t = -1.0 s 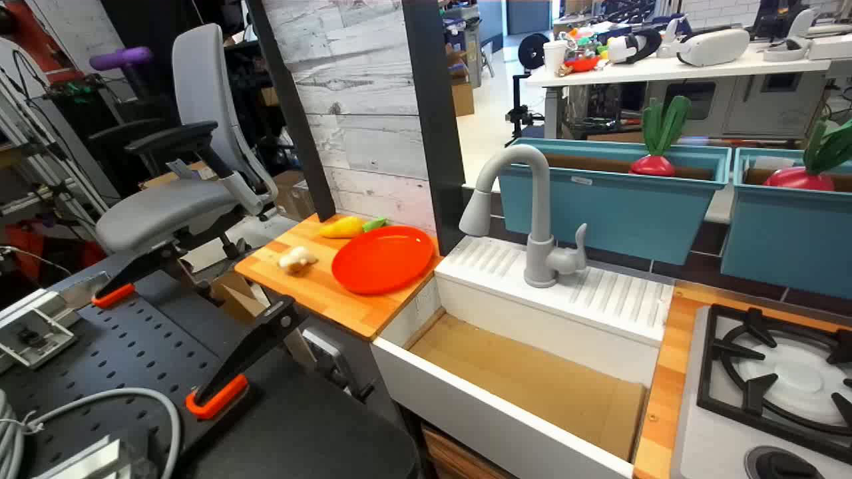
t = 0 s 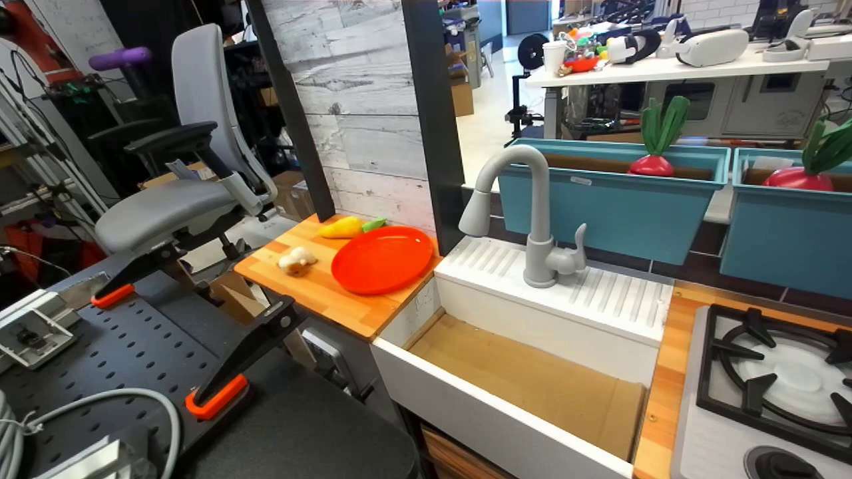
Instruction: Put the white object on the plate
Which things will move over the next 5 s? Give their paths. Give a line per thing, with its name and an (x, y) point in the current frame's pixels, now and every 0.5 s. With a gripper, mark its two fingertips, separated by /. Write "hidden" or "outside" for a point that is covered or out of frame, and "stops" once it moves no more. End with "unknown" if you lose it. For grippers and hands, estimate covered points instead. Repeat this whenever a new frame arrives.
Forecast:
white garlic-like toy: (297, 259) (297, 259) (297, 259) (297, 259) (297, 259) (295, 260) (288, 257) (296, 248) (323, 235) (348, 234) (363, 243)
gripper: outside (137, 96)/(103, 93) (218, 182)/(187, 170) (267, 225)/(239, 209) (293, 242)/(268, 226) (302, 263)/(281, 248) (301, 266)/(291, 260) (293, 253)/(290, 251) (327, 233)/(325, 231) (364, 248)/(362, 245) (382, 255)/(372, 238)

